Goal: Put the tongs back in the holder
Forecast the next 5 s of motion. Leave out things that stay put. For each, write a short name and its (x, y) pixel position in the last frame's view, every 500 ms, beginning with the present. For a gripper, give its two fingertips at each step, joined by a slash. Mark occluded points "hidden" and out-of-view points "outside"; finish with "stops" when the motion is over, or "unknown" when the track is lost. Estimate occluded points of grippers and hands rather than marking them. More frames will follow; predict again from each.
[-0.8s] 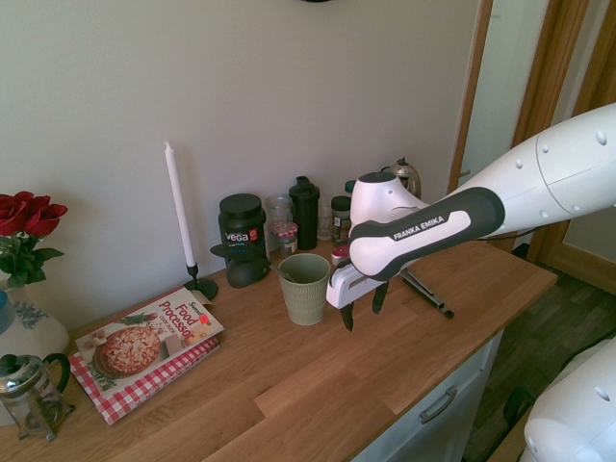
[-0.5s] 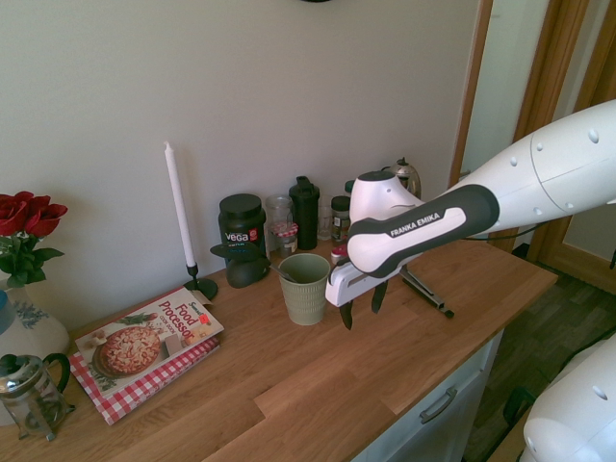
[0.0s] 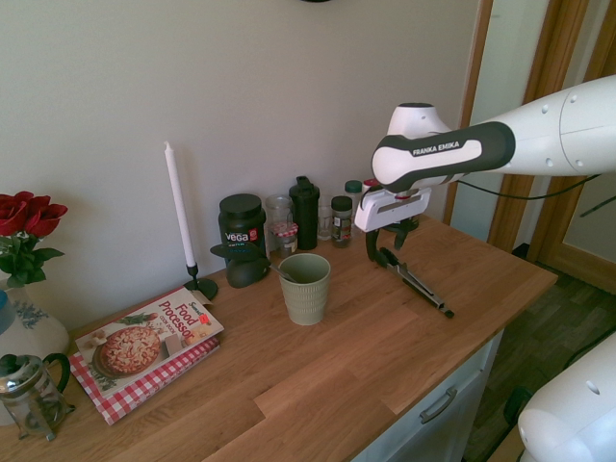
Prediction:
metal tongs with black tips: (411, 279) (411, 279) (411, 279) (411, 279) (411, 279) (413, 279) (414, 279) (390, 248) (356, 207) (307, 198) (293, 215)
robot gripper: (372, 261)/(398, 249) (372, 264)/(395, 254) (372, 268)/(393, 259) (372, 274)/(394, 263) (378, 277)/(394, 266) (384, 275)/(395, 268) (390, 273)/(395, 269) (372, 236)/(375, 233) (345, 186)/(349, 183) (296, 177)/(300, 174) (282, 194)/(287, 191)

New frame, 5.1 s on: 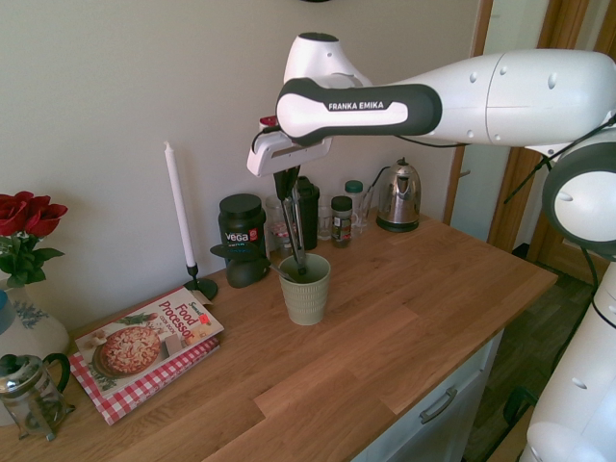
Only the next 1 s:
metal tongs with black tips: (293, 221) (289, 232) (285, 243)
robot gripper: (282, 200)/(287, 197) (278, 214)/(291, 215) (274, 228)/(295, 233)

